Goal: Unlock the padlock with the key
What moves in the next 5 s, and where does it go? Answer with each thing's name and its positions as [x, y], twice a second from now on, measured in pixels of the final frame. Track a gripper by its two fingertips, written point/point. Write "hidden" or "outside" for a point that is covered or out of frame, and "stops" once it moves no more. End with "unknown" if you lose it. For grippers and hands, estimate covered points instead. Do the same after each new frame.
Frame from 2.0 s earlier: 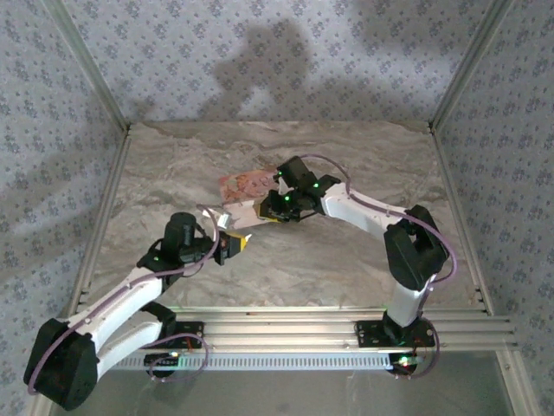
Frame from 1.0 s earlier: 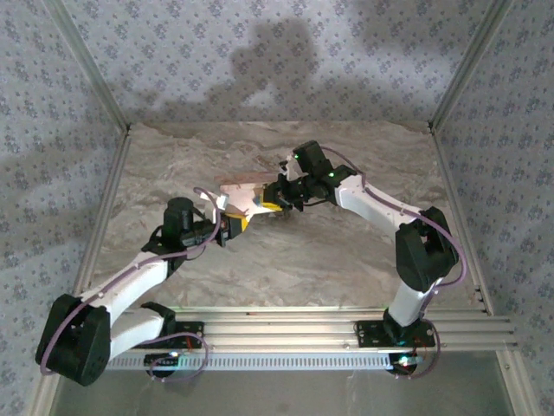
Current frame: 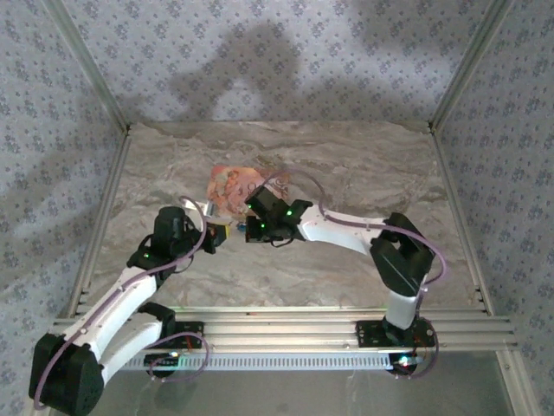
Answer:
pink printed paper bag: [247, 198] [247, 198] [258, 196] [269, 193] [274, 191] [274, 190] [274, 189] [274, 188] [273, 192] [272, 198] [272, 202]
small silver key: [229, 224] hidden hidden [225, 206] [223, 212] [222, 218] [222, 221] [222, 222] [234, 228] [253, 238] [261, 237]
robot's left gripper: [227, 227]/[227, 227] [192, 201]/[192, 201] [221, 201]/[221, 201] [224, 201]/[224, 201] [218, 215]/[218, 215] [219, 221]/[219, 221] [219, 223]/[219, 223] [219, 223]/[219, 223] [226, 228]/[226, 228] [249, 241]/[249, 241] [257, 238]/[257, 238]
robot's right gripper: [251, 234]/[251, 234] [270, 200]/[280, 202] [287, 195]/[299, 198] [278, 212]/[294, 212] [268, 224]/[283, 223] [268, 221]/[280, 221] [268, 220]/[280, 220] [272, 218]/[278, 218] [270, 222]/[275, 221] [277, 222]/[282, 223] [272, 225]/[277, 226]

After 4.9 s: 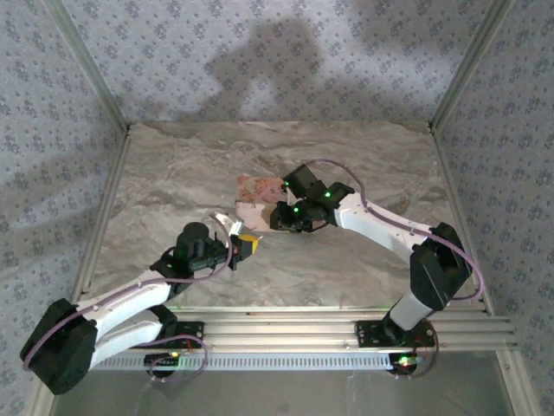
pink printed paper bag: [272, 203] [271, 201] [271, 199] [271, 198] [272, 198] [274, 202] [278, 204] [283, 206] stops
small blue padlock: hidden [272, 225] [272, 224] [272, 223] [273, 222] hidden hidden hidden hidden hidden [280, 246]
small silver key: [260, 238] [264, 231] [265, 226] [266, 225] [269, 224] [271, 228] hidden hidden hidden hidden [275, 249]
robot's left gripper: [256, 241]/[256, 241] [261, 234]/[261, 234] [262, 229]/[262, 229] [263, 227]/[264, 227] [268, 223]/[268, 223] [271, 236]/[271, 236] [278, 253]/[278, 253] [279, 253]/[279, 253] [282, 254]/[282, 255] [281, 255]/[281, 255] [268, 242]/[274, 246]
robot's right gripper: [273, 226]/[278, 227] [269, 222]/[274, 224] [268, 220]/[272, 222] [267, 219]/[271, 221] [268, 218]/[272, 220] [269, 230]/[277, 233] [276, 237]/[291, 243] [280, 243]/[294, 249] [280, 242]/[291, 248] [283, 243]/[288, 245] [281, 240]/[285, 243]

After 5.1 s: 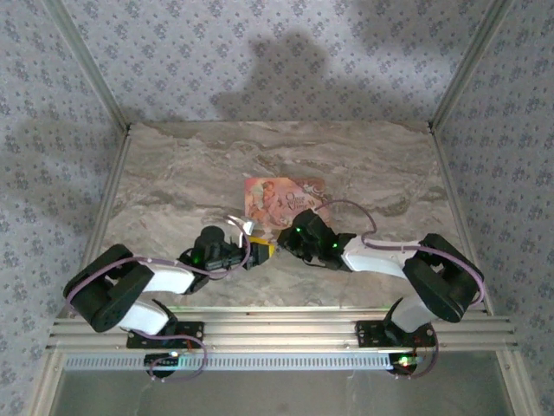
robot's left gripper: [267, 243]/[273, 247] [272, 248]/[275, 250] [272, 248]/[275, 249] [271, 246]/[275, 248] [275, 247]/[279, 248] [276, 249]/[276, 249] [278, 251]/[278, 251] [284, 254]/[284, 254] stops

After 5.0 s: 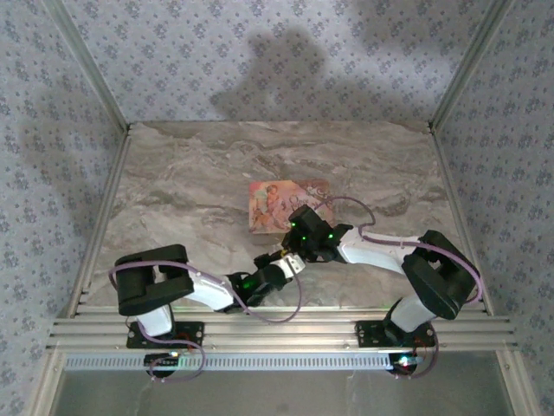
robot's left gripper: [286, 254]/[286, 254] [266, 249]/[273, 256] [269, 252]/[275, 255] [269, 250]/[273, 253] [274, 247]/[277, 249] [274, 247]/[277, 248] [276, 249]/[279, 250] [277, 249]/[279, 250] [278, 251]/[278, 251] [282, 255]/[282, 255] [277, 258]/[277, 258]
robot's right gripper: [285, 244]/[289, 247] [278, 243]/[282, 246] [278, 242]/[282, 245] [278, 242]/[282, 245] [278, 242]/[282, 245] [278, 242]/[282, 245] [278, 242]/[282, 245] [279, 241]/[282, 244] [279, 241]/[283, 244] [281, 244]/[287, 248] [274, 241]/[287, 251]

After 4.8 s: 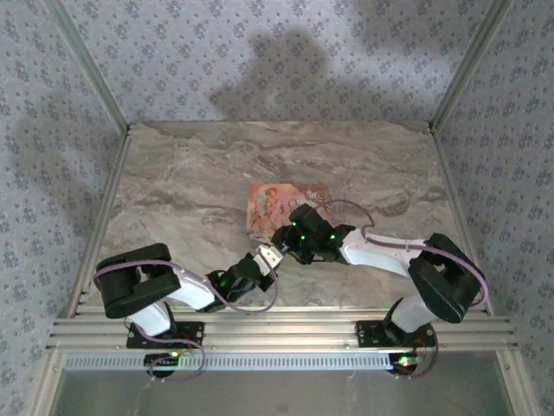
small blue padlock: [284, 250] [280, 252] [276, 253] [273, 254] [272, 256] [273, 257] [274, 256] [276, 255] [275, 255] hidden hidden
robot's left gripper: [278, 257]/[278, 257] [273, 257]/[273, 257] [271, 258]/[272, 258] [267, 258]/[267, 258] [267, 260]/[267, 260] [270, 261]/[270, 261] [273, 263]/[273, 263] [275, 264]/[275, 264] [270, 254]/[280, 262] [256, 258]/[265, 270] [266, 255]/[273, 269]
robot's right gripper: [275, 242]/[288, 252] [282, 245]/[295, 255] [283, 243]/[296, 253] [281, 246]/[292, 254] [271, 247]/[283, 256] [267, 246]/[278, 254] [268, 247]/[278, 255] [277, 254]/[277, 254] stops

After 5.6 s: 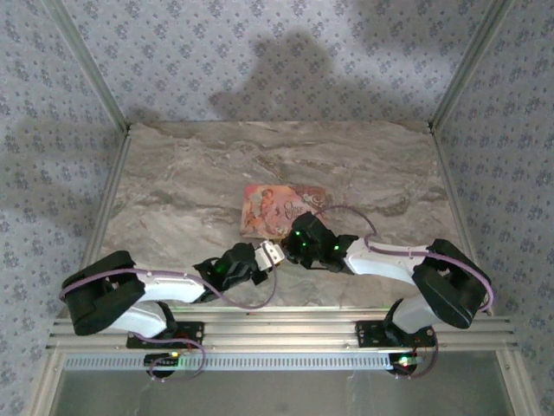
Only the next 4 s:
pink printed paper bag: [283, 211] [282, 211] [279, 209] [275, 206] [272, 205] [270, 204] [272, 204] [268, 202] [249, 200]
robot's left gripper: [275, 251]/[278, 256] [272, 249]/[273, 249] [264, 246]/[265, 246] [262, 241]/[263, 241] [258, 239]/[259, 239] [255, 242]/[256, 242] [265, 242]/[265, 242] [259, 239]/[260, 239] [239, 235]/[239, 235]
robot's right gripper: [279, 250]/[279, 250] [279, 242]/[291, 251] [306, 235]/[318, 244] [320, 242]/[331, 252] [325, 243]/[336, 254] [330, 243]/[340, 254] [337, 245]/[346, 256] [339, 245]/[349, 257] [334, 233]/[346, 244]

